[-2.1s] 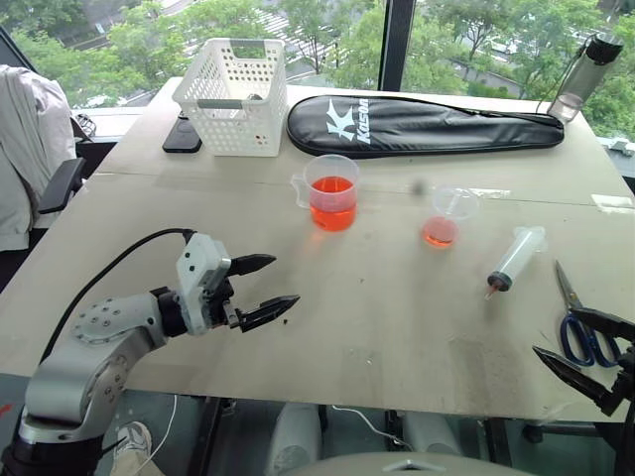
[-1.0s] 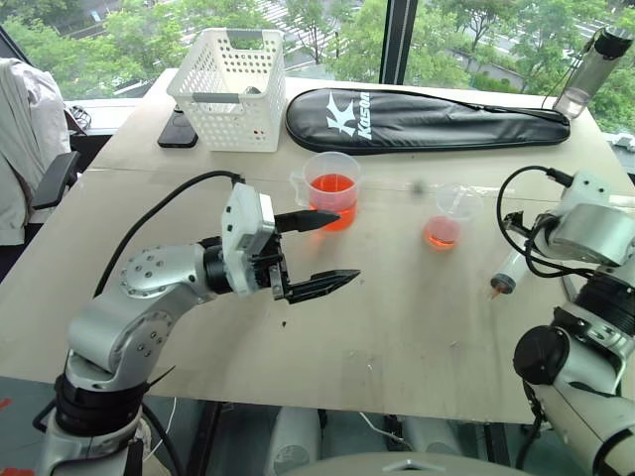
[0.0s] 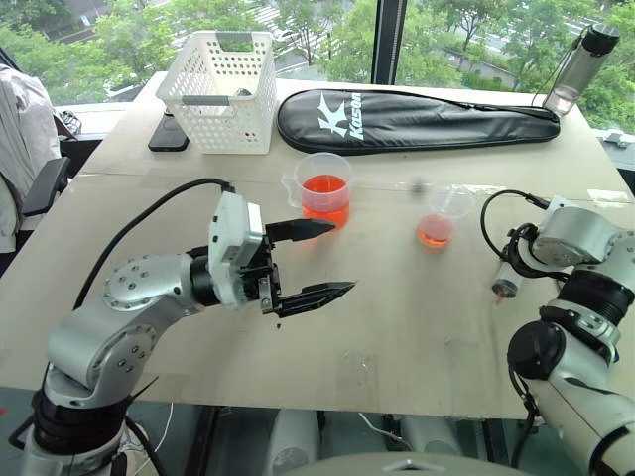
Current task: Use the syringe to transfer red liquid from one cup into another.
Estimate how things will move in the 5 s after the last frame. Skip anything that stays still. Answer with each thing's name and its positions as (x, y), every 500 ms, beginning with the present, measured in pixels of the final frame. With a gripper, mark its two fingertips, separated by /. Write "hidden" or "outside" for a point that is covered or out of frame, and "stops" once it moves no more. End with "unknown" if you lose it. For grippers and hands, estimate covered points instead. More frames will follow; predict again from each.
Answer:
clear plastic syringe: (517, 263) (508, 150) (344, 90) (304, 98) (314, 115) (318, 126) (313, 129) stops
left gripper: (336, 226)/(356, 284) (304, 190)/(335, 236) (240, 126)/(288, 152) (204, 90)/(258, 113) (197, 58)/(252, 82) (215, 46)/(268, 73) (269, 64)/(308, 89) (295, 71)/(307, 81) (296, 65)/(307, 76) (296, 61)/(306, 72) (295, 59)/(305, 70)
right gripper: (506, 256)/(530, 261) (487, 155)/(519, 157) (322, 93)/(358, 89) (284, 102)/(317, 94) (298, 124)/(327, 116) (304, 137)/(331, 130) stops

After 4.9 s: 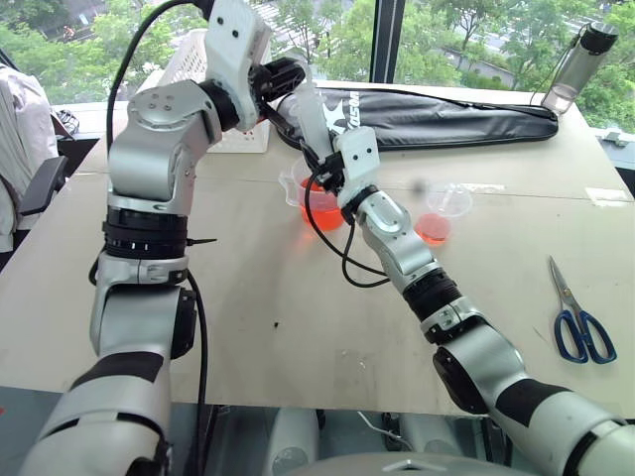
clear plastic syringe: (313, 124) (313, 124) (307, 118) (306, 112) (316, 110) (341, 102) (431, 73) (488, 109) (474, 136) (471, 142) (467, 146)
left gripper: (295, 59)/(305, 70) (295, 59)/(305, 70) (254, 36)/(291, 55) (239, 21)/(286, 36) (244, 8)/(293, 14) (243, 0)/(291, 0) (279, 0)/(324, 0) (338, 21)/(380, 42) (420, 53)/(456, 89) (453, 44)/(488, 80) (461, 63)/(484, 89)
right gripper: (301, 139)/(329, 130) (301, 139)/(329, 130) (293, 134)/(323, 123) (293, 129)/(323, 117) (302, 125)/(333, 115) (325, 115)/(358, 107) (410, 78)/(449, 79) (463, 120)/(501, 125) (453, 143)/(489, 145) (450, 146)/(485, 149) (447, 151)/(481, 153)

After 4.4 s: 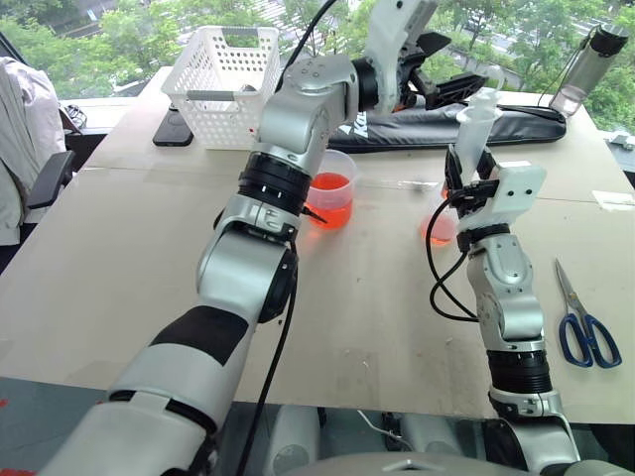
clear plastic syringe: (471, 141) (468, 145) (464, 150) (464, 151) (469, 146) (473, 142) (468, 138) (464, 128) (449, 104) (316, 110) (239, 215)
left gripper: (451, 40)/(488, 78) (459, 59)/(485, 87) (467, 79)/(482, 96) (467, 91)/(479, 106) (454, 94)/(472, 116) (440, 97)/(466, 126) (453, 124)/(477, 153) (462, 123)/(480, 140) (443, 87)/(465, 97) (310, 94)/(330, 97) (238, 194)/(253, 202)
right gripper: (450, 145)/(486, 148) (447, 150)/(482, 152) (444, 155)/(478, 157) (445, 155)/(480, 156) (449, 149)/(486, 150) (454, 144)/(492, 143) (447, 152)/(486, 143) (451, 157)/(494, 144) (474, 186)/(529, 148) (470, 247)/(506, 183) (462, 273)/(484, 203)

